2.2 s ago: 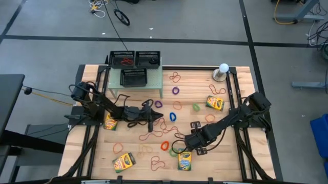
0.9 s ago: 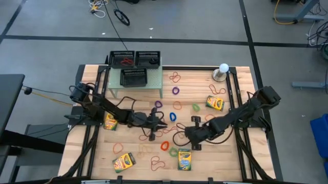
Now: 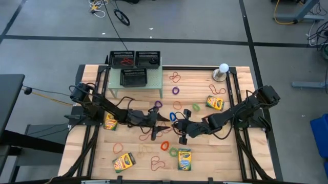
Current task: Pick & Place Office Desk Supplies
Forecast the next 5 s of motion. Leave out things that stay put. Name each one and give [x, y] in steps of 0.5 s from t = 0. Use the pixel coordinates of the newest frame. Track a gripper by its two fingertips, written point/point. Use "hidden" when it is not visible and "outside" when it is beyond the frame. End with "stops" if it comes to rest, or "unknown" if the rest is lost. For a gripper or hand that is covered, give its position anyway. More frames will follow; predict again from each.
yellow rubber band: [167, 125] [166, 125] [149, 99] [129, 57] [128, 57] [126, 57] [121, 61] stops
robot's left gripper: [170, 121]/[170, 127] [169, 118]/[169, 118] [149, 88]/[149, 88] [123, 49]/[124, 49] [124, 47]/[124, 47] [118, 48]/[121, 50] [111, 50]/[117, 54] [123, 69]/[124, 72] [130, 103]/[130, 104] [118, 116]/[118, 116] [115, 117]/[116, 121]
robot's right gripper: [172, 126]/[172, 125] [170, 126]/[171, 123] [170, 125]/[172, 119] [171, 121]/[171, 121] [170, 121]/[170, 121] [170, 121]/[170, 121] [170, 121]/[170, 120] [170, 120]/[170, 120] [173, 114]/[173, 114] stops

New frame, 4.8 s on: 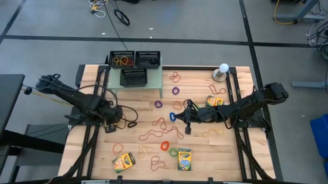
yellow crayon box: [111, 122] [111, 122] hidden [118, 123] [121, 126] [122, 131] [122, 132] [123, 132] [131, 129] [141, 123] [144, 123]
robot's left gripper: [116, 119]/[116, 122] [113, 117]/[114, 121] [124, 126]/[124, 127] [131, 118]/[130, 123] [132, 120]/[130, 125] [129, 126]/[129, 126] [123, 122]/[122, 128] [124, 127]/[124, 127] [127, 123]/[127, 123] [136, 118]/[136, 118] [141, 117]/[141, 117]
robot's right gripper: [174, 117]/[174, 116] [173, 116]/[174, 116] [173, 116]/[173, 116] [173, 116]/[173, 116] [173, 117]/[173, 116] [173, 117]/[173, 116] [173, 117]/[173, 117] [173, 117]/[173, 117] [171, 117]/[172, 115] [157, 124]/[159, 118] [151, 125]/[153, 118]

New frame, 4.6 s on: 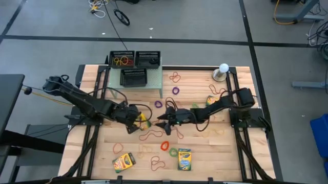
yellow crayon box: [142, 122] [144, 123] [146, 124] [147, 126] [148, 125] [148, 125] [141, 102] [134, 81] [128, 74] stops
robot's left gripper: [138, 117]/[138, 118] [142, 117]/[142, 117] [144, 118]/[144, 118] [142, 116]/[143, 125] [146, 119]/[147, 129] [146, 123]/[146, 126] [139, 109]/[140, 112] [129, 76]/[132, 78] [126, 70]/[129, 71] [126, 71]/[129, 72] [125, 74]/[128, 74]
robot's right gripper: [155, 124]/[157, 118] [151, 124]/[153, 118] [151, 124]/[152, 121] [150, 129]/[150, 126] [149, 129]/[149, 125] [149, 129]/[149, 125] [149, 128]/[149, 120] [150, 125]/[150, 122] [150, 124]/[150, 123] stops

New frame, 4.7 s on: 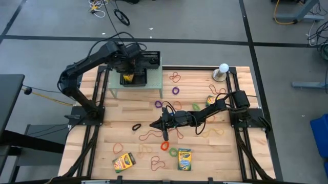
robot's left gripper: [127, 72]/[130, 72] [124, 73]/[128, 73] [124, 73]/[128, 74] [123, 73]/[130, 75] [121, 68]/[130, 71] [138, 68]/[140, 73] [146, 101]/[146, 102] [156, 116]/[156, 116] [157, 119]/[157, 120] [159, 119]/[159, 119] [159, 116]/[159, 117]
robot's right gripper: [150, 126]/[150, 125] [150, 126]/[150, 125] [150, 126]/[150, 125] [150, 126]/[150, 125] [150, 126]/[150, 125] [151, 125]/[151, 125] [160, 122]/[160, 122] [169, 123]/[169, 123] [176, 131]/[177, 130] [175, 131]/[178, 127] [176, 130]/[178, 127]

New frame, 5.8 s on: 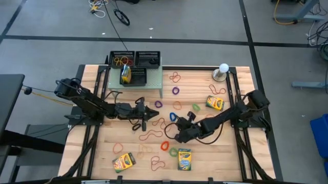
red rubber band: [174, 129] [167, 119] [166, 118] [164, 117] [153, 105] [129, 57] [125, 55] [124, 58] [124, 60] stops
robot's left gripper: [159, 112]/[159, 114] [160, 111]/[161, 116] [161, 109]/[162, 116] [161, 112]/[161, 112] [154, 98]/[154, 98] [126, 50]/[127, 50] [119, 49]/[120, 49] [118, 52]/[120, 53] [114, 50]/[118, 53] [120, 61]/[120, 62] [137, 91]/[137, 92]
robot's right gripper: [176, 124]/[176, 124] [169, 114]/[169, 114] [164, 113]/[164, 113] [164, 114]/[164, 113] [166, 117]/[168, 112] [167, 117]/[168, 116] stops

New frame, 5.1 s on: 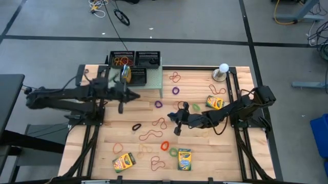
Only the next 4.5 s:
green hair tie: [196, 107] [196, 107] hidden hidden hidden hidden hidden [155, 54] [152, 57] [150, 62]
robot's left gripper: [141, 96]/[141, 97] [152, 112]/[152, 113] [164, 119]/[164, 119] [166, 119]/[166, 119] [165, 117]/[165, 118] [157, 109]/[157, 109] [158, 108]/[158, 108] [158, 108]/[158, 109] stops
robot's right gripper: [168, 115]/[168, 114] [174, 114]/[175, 112] [192, 112]/[196, 108] [196, 107]/[200, 105] [197, 108]/[198, 107] [187, 98]/[187, 97] [171, 62]/[172, 61] [157, 54]/[157, 53] [154, 56]/[155, 55] [154, 57]/[157, 53]

